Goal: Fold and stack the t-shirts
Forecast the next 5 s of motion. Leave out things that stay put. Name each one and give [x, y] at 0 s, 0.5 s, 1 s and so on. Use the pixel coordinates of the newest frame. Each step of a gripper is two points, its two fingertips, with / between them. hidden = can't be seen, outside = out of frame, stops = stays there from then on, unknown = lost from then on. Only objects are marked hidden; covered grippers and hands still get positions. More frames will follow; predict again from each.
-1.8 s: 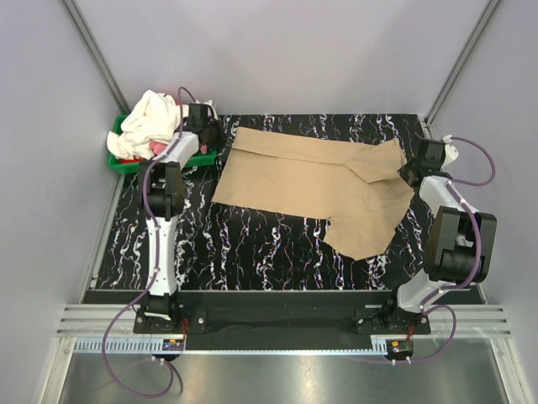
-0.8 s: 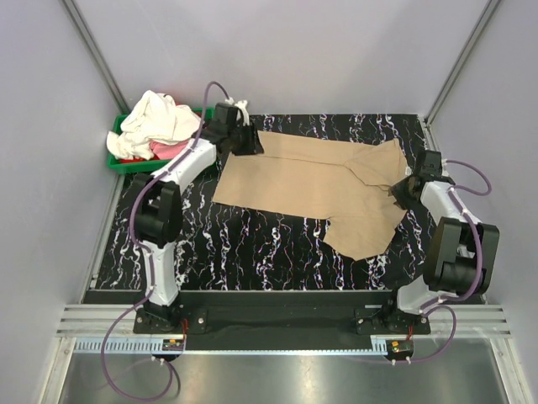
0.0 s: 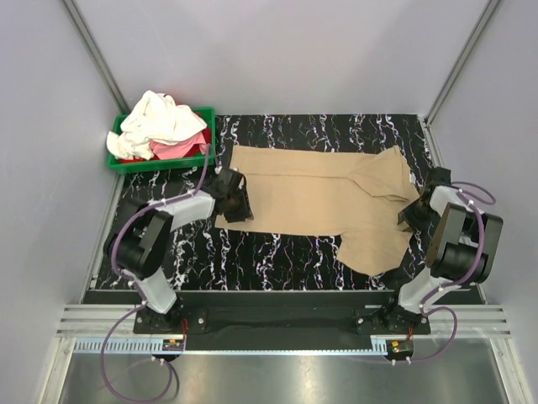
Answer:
robot's left gripper: [244, 219]/[252, 217] [252, 199]/[263, 196] [254, 153]/[263, 150] [252, 159]/[261, 156] [252, 161]/[261, 158] [251, 162]/[259, 158] [250, 160]/[259, 156] [249, 150]/[260, 147] [249, 181]/[260, 180] stops
robot's right gripper: [401, 225]/[405, 230] [414, 194]/[421, 204] [407, 156]/[415, 164] [403, 144]/[410, 150] [397, 149]/[401, 152] [406, 156]/[406, 156] [409, 150]/[412, 155] [402, 164]/[407, 176] [381, 186]/[385, 196] [375, 190]/[377, 195] [378, 187]/[378, 187]

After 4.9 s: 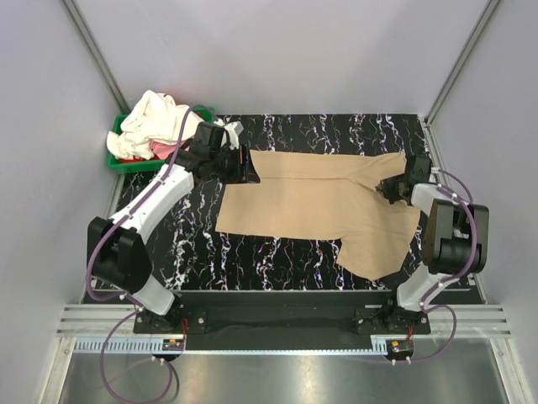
robot's left gripper: [248, 181]/[259, 180] [248, 181]/[259, 180] [247, 183]/[258, 181] [263, 169]/[274, 166] [257, 172]/[267, 169] [252, 174]/[262, 170] stops
robot's right gripper: [378, 188]/[378, 188] [375, 190]/[375, 190] [378, 186]/[381, 196] [402, 189]/[406, 194] [401, 192]/[407, 197] [406, 197]/[406, 197] [412, 184]/[412, 184] [403, 203]/[403, 203] [405, 205]/[406, 205] [417, 154]/[424, 161] [407, 160]/[415, 167]

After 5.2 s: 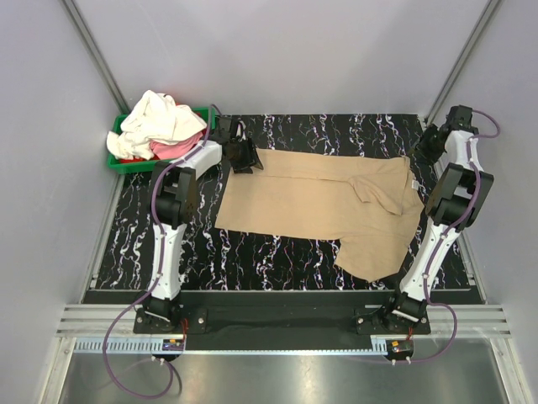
robot's left gripper: [251, 172]/[261, 168] [251, 172]/[261, 168] [251, 171]/[261, 166] [254, 159]/[264, 153] [241, 174]/[252, 169] [240, 180]/[251, 175] [238, 179]/[249, 174] [237, 180]/[248, 176] [239, 181]/[250, 176] [252, 156]/[262, 151] [252, 163]/[263, 158]
robot's right gripper: [408, 154]/[416, 161] [406, 161]/[408, 163] [406, 156]/[407, 158] [426, 145]/[430, 152] [357, 177]/[363, 177] [360, 186]/[363, 186] [361, 192]/[361, 192] [353, 192]/[353, 192] [350, 193]/[355, 194] [389, 163]/[397, 167] [397, 165]/[401, 168]

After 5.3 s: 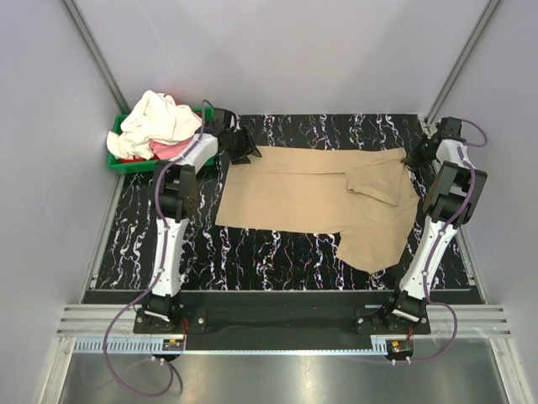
robot's left gripper: [249, 162]/[259, 156] [249, 150]/[259, 144] [235, 168]/[246, 164] [218, 222]/[232, 216] [214, 223]/[229, 215] [216, 219]/[228, 212] [225, 213]/[225, 213] [231, 222]/[231, 222] [252, 174]/[264, 170] [313, 171]/[321, 167] [295, 197]/[304, 193]
robot's right gripper: [404, 163]/[404, 163] [405, 157]/[407, 161] [405, 186]/[406, 188] [405, 220]/[408, 225] [395, 245]/[398, 255] [390, 244]/[396, 260] [390, 247]/[390, 247] [406, 247]/[406, 247] [406, 207]/[411, 215] [395, 179]/[400, 185] [396, 180]/[402, 186]

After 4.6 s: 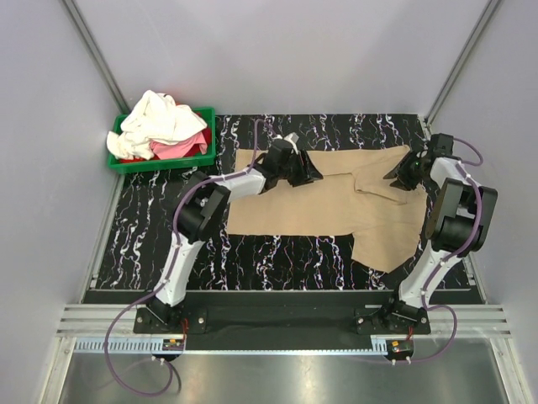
tan t-shirt: [336, 199] [329, 209] [320, 218] stops
robot's left gripper: [313, 180]/[321, 176] [290, 203]/[299, 199] [286, 206]/[298, 202] [324, 192]/[334, 187] [337, 197]/[347, 193] [343, 197]/[343, 197] [344, 195]/[344, 195] [337, 189]/[337, 189] [333, 197]/[333, 197] [319, 202]/[327, 199] [270, 174]/[278, 170]
robot's right gripper: [386, 178]/[391, 184] [402, 179]/[409, 186] [395, 191]/[399, 196] [386, 194]/[391, 200] [386, 195]/[390, 199] [384, 196]/[389, 200] [389, 185]/[389, 185] [386, 195]/[386, 195] [385, 207]/[385, 207] [394, 179]/[402, 186] [384, 152]/[393, 156]

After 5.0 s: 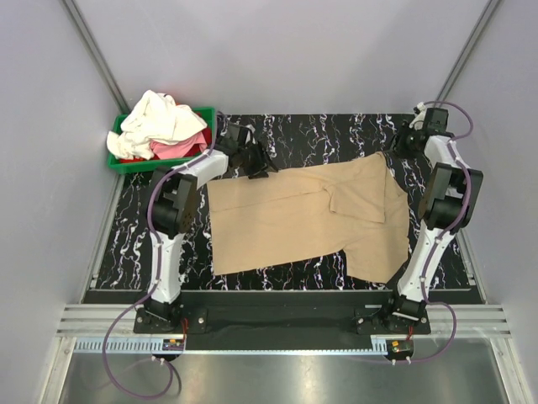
robot's left gripper: [269, 176]/[277, 171] [267, 182]/[275, 177] [266, 181]/[274, 177] [266, 176]/[275, 172] [267, 168]/[276, 164] [240, 213]/[252, 210] [226, 248]/[240, 245] [214, 254]/[229, 247] [209, 258]/[223, 251] [217, 261]/[228, 257] [227, 266]/[230, 265]
robot's right gripper: [383, 151]/[392, 154] [374, 148]/[382, 149] [384, 145]/[384, 145] [392, 146]/[394, 149] [389, 156]/[390, 158] [379, 185]/[379, 186] [408, 203]/[412, 209] [405, 237]/[411, 245] [407, 241]/[407, 241] [415, 236]/[415, 236] [414, 240]/[414, 240]

